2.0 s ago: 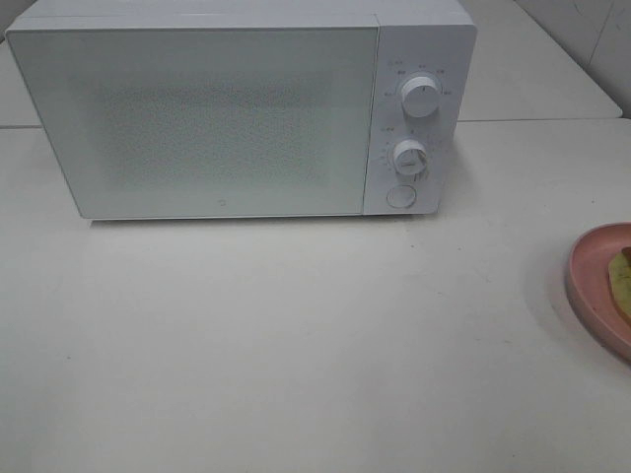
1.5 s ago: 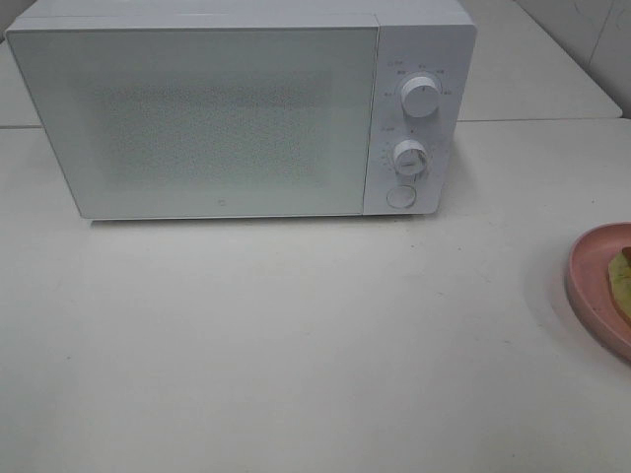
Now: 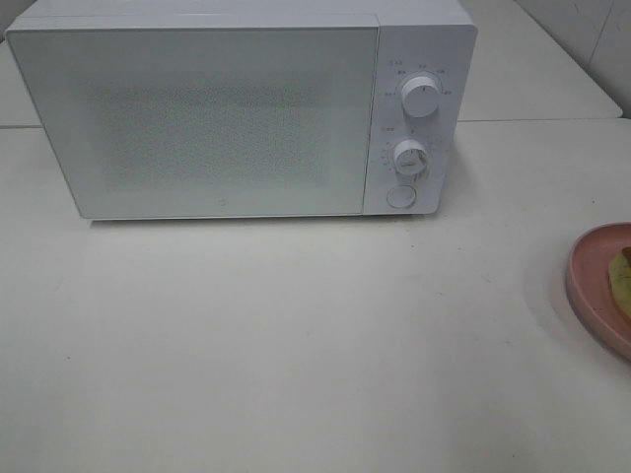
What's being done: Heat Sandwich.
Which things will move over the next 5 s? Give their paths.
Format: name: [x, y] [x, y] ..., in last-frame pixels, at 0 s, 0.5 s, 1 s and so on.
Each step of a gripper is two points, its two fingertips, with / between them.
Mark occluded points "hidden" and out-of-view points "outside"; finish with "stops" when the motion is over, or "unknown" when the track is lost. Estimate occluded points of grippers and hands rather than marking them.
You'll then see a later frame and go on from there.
black robot gripper: outside outside outside [519, 110]/[528, 105] [479, 152]/[488, 148] [439, 193]/[448, 190] [425, 201]/[434, 200] [446, 191]/[452, 197] [454, 219]/[456, 230] [446, 236]/[448, 246] [430, 208]/[432, 217]

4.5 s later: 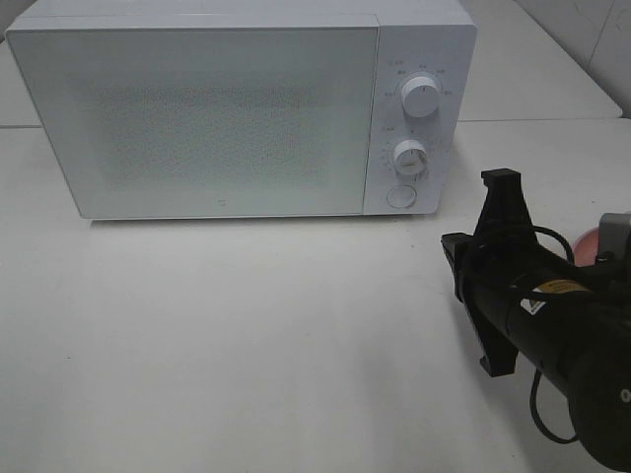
white microwave door: [209, 122] [209, 122] [209, 122] [209, 122] [209, 122] [208, 125] [201, 142] [195, 158] [138, 208] [103, 233] [103, 233]
black robot gripper: [446, 236]/[448, 246] [430, 208]/[432, 217] [412, 204]/[414, 213] [398, 199]/[399, 208] [399, 196]/[400, 205] [400, 194]/[401, 202] [399, 193]/[400, 201] [398, 192]/[399, 200] [398, 192]/[399, 200] [396, 190]/[397, 198] [388, 191]/[387, 199]

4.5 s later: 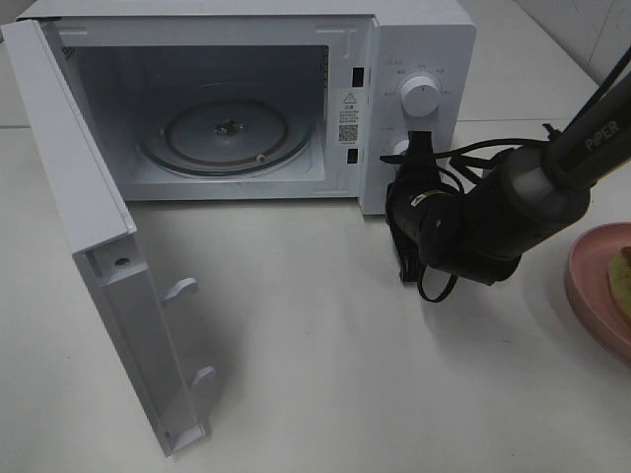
black robot gripper: [396, 190]/[397, 198] [388, 191]/[387, 199] [379, 192]/[376, 200] [382, 211]/[380, 217] [437, 291]/[448, 286] [515, 311]/[536, 301] [554, 309]/[594, 302] [559, 313]/[610, 300] [549, 323]/[613, 307] [539, 333]/[616, 315] [556, 332]/[608, 316]

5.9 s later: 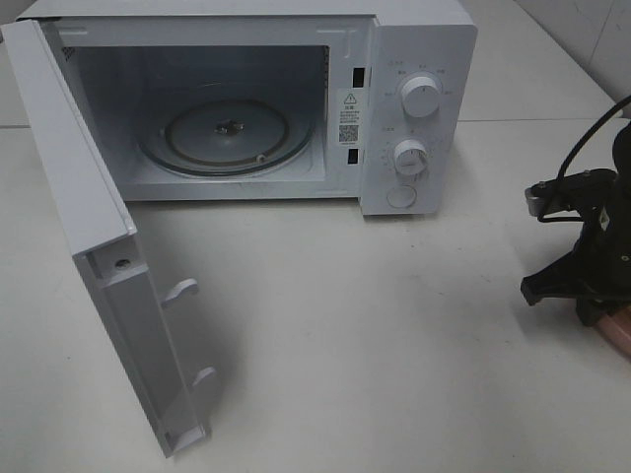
pink plate with sandwich: [627, 291] [627, 291] [629, 293] hidden hidden [623, 281] [577, 287] [511, 284] [454, 269] [406, 255] [374, 254]
black robot gripper: [587, 324]/[597, 314] [588, 326]/[598, 315] [595, 331]/[605, 319] [606, 340]/[616, 327] [617, 350]/[626, 335] [605, 341]/[611, 324] [569, 334]/[573, 315] [532, 320]/[536, 301] [500, 305]/[504, 286] [472, 294]/[476, 274] [451, 286]/[455, 267]

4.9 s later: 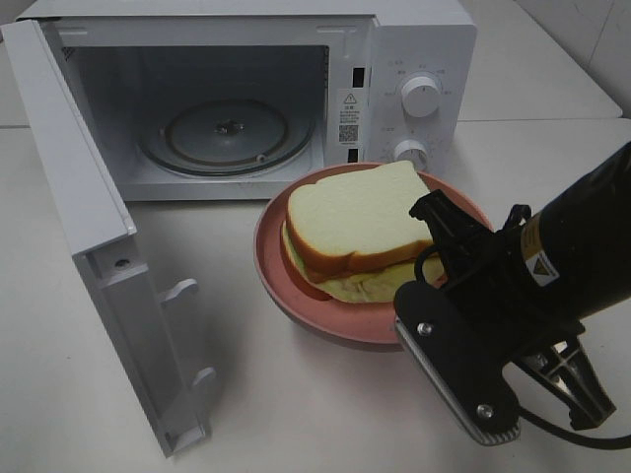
pink plate with sandwich: [376, 253] [363, 252] [325, 233] [281, 207] [256, 189] [232, 172] [219, 151] [217, 127] [215, 129] [219, 136] [221, 139]
black robot gripper: [452, 287]/[456, 268] [442, 280]/[446, 261] [399, 257]/[403, 240] [348, 226]/[352, 210] [317, 208]/[321, 193] [286, 190]/[290, 176] [265, 169]/[268, 156] [251, 149]/[254, 135] [244, 151]/[246, 137] [244, 159]/[246, 145] [243, 170]/[245, 142]

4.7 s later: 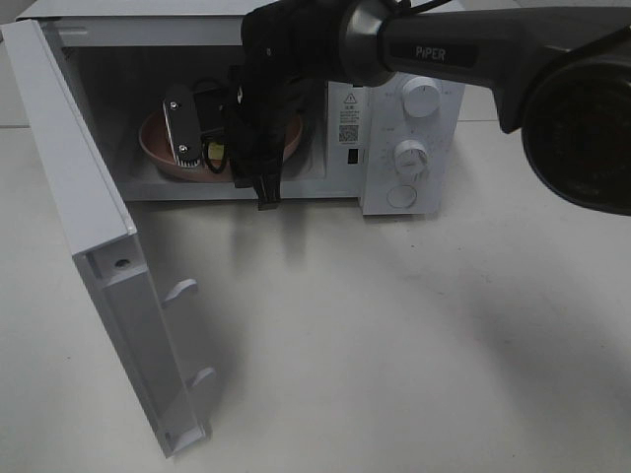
black robot gripper: [244, 163]/[246, 149] [243, 175]/[245, 138] [246, 181]/[248, 123] [270, 192]/[272, 129] [293, 203]/[295, 135] [322, 221]/[326, 148] [357, 245]/[373, 169] [400, 271]/[439, 192] [502, 295]/[549, 211] [571, 309]/[621, 222] outside

